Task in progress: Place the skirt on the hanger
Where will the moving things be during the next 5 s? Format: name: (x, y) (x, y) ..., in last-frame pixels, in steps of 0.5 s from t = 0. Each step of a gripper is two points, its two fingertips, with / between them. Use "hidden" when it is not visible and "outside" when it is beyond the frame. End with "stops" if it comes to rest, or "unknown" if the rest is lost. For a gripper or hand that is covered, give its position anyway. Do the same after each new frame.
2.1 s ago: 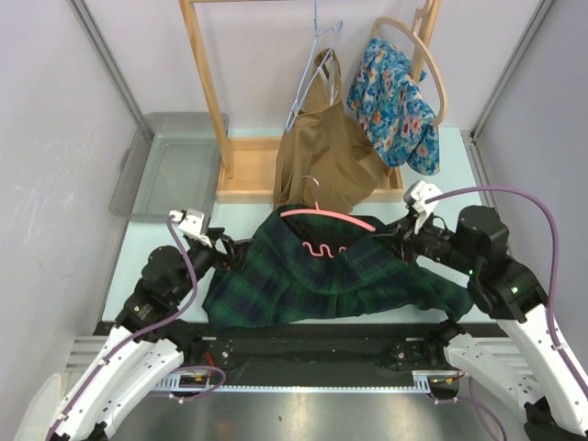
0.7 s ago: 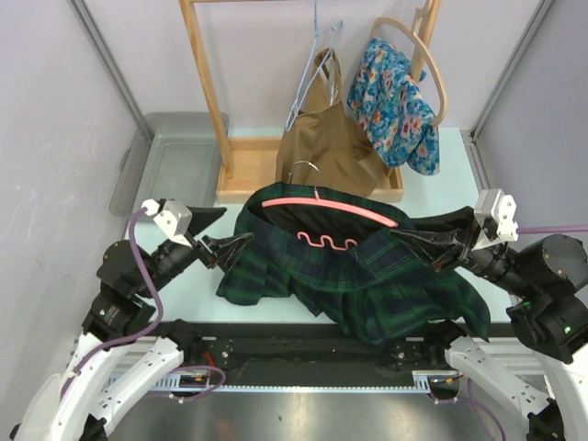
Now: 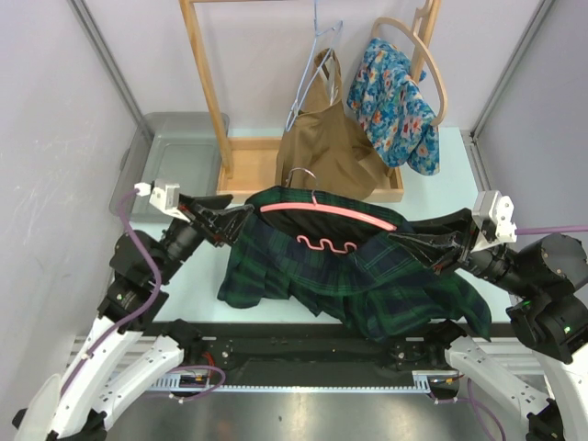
green plaid skirt: (349, 265) (340, 261) (321, 252) (312, 257) (309, 272) (310, 275) (299, 275) (285, 275) (288, 284) (293, 294) (298, 302)
pink hanger: (326, 218) (321, 216) (310, 214) (306, 219) (305, 229) (306, 239) (299, 238) (292, 235) (296, 243) (302, 252) (307, 259)
robot's left gripper: (233, 195)/(252, 203) (247, 200)/(247, 200) (223, 184)/(223, 184) (251, 194)/(251, 194) (247, 209)/(253, 229) (259, 231)/(260, 257) (255, 238)/(256, 243) (245, 238)/(247, 244) (247, 238)/(248, 244) (253, 251)/(254, 257) (261, 253)/(262, 259)
robot's right gripper: (388, 228)/(391, 222) (387, 227)/(389, 222) (372, 222)/(374, 216) (368, 218)/(370, 213) (373, 227)/(374, 220) (376, 232)/(376, 225) (371, 229)/(372, 222) (366, 225)/(377, 195) (362, 227)/(374, 199) (349, 233)/(355, 203) (338, 237)/(338, 206)

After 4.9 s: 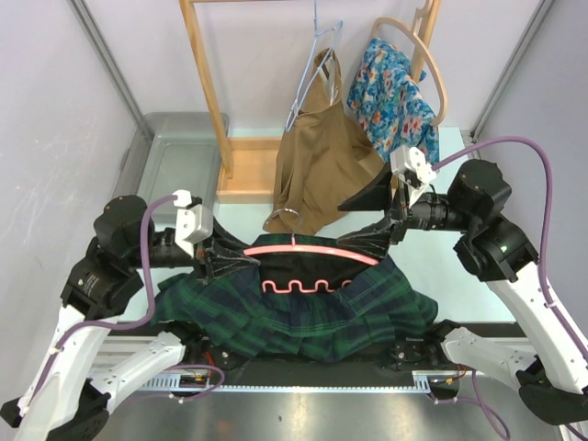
green plaid skirt: (298, 302) (298, 300) (301, 300) (308, 281) (315, 261) (340, 249) (357, 244) (375, 217) (395, 180) (384, 163) (363, 142)
pink hanger: (307, 260) (308, 256) (309, 252) (317, 236) (326, 221) (342, 208) (368, 198) (393, 168) (419, 129) (398, 103) (374, 74)
robot's left gripper: (261, 253)/(261, 259) (262, 250)/(263, 255) (263, 247)/(264, 252) (255, 222)/(261, 241) (215, 183)/(240, 213) (170, 180)/(203, 190) (171, 184)/(203, 190) (172, 184)/(205, 190) (175, 184)/(207, 190) (177, 185)/(209, 191) (172, 190)/(204, 196)
robot's right gripper: (337, 238)/(338, 207) (332, 252)/(327, 223) (313, 252)/(313, 250) (313, 241)/(313, 238) (324, 226)/(325, 223) (345, 203)/(346, 200) (369, 198)/(371, 197) (396, 191)/(399, 190) (421, 130)/(425, 129) (401, 101)/(405, 100) (373, 76)/(376, 76)

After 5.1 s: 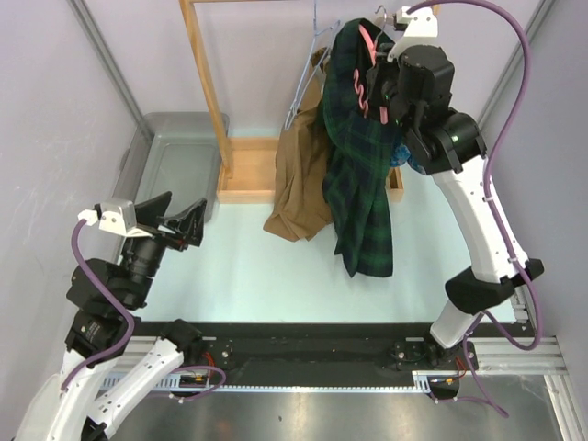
green plaid skirt: (360, 140) (360, 126) (359, 112) (358, 101) (359, 98) (363, 99) (375, 101) (370, 99) (372, 100) (380, 105) (381, 106)
pink hanger: (371, 71) (371, 58) (372, 45) (373, 35) (375, 33) (380, 33) (392, 36) (387, 40) (391, 43) (399, 43) (400, 42)
robot's left gripper: (172, 191)/(204, 197) (175, 193)/(206, 199) (178, 197)/(209, 202) (185, 199)/(214, 205) (184, 200)/(213, 206) (185, 201)/(214, 206) (187, 201)/(216, 206) (186, 202)/(216, 208) stops
robot's right gripper: (373, 72)/(376, 72) (376, 56)/(379, 56) (376, 40)/(379, 40) (369, 36)/(373, 36) (371, 34)/(374, 35) (376, 34)/(379, 35) (390, 37)/(392, 37) (378, 41)/(381, 42) (374, 36)/(396, 42) (388, 37)/(426, 47) (413, 81)/(442, 88)

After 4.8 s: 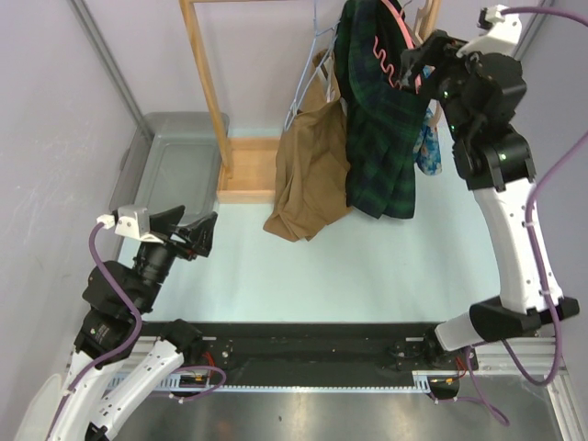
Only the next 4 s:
green plaid skirt: (381, 106) (380, 107) (380, 110) (380, 113) (391, 126) (391, 131) (390, 127) stops
robot's left gripper: (185, 205)/(215, 211) (189, 205)/(218, 212) (189, 207)/(218, 214) (191, 208)/(220, 215) (192, 207)/(221, 214) (192, 207)/(220, 214) (191, 206)/(225, 210) (188, 208)/(223, 210) (205, 214)/(238, 214)
robot's right gripper: (406, 52)/(441, 61) (410, 107)/(437, 114) (404, 102)/(429, 108) (411, 101)/(416, 101) (422, 91)/(427, 92) (410, 94)/(415, 95) (410, 92)/(452, 96) (404, 188)/(442, 187) (369, 227)/(403, 222)

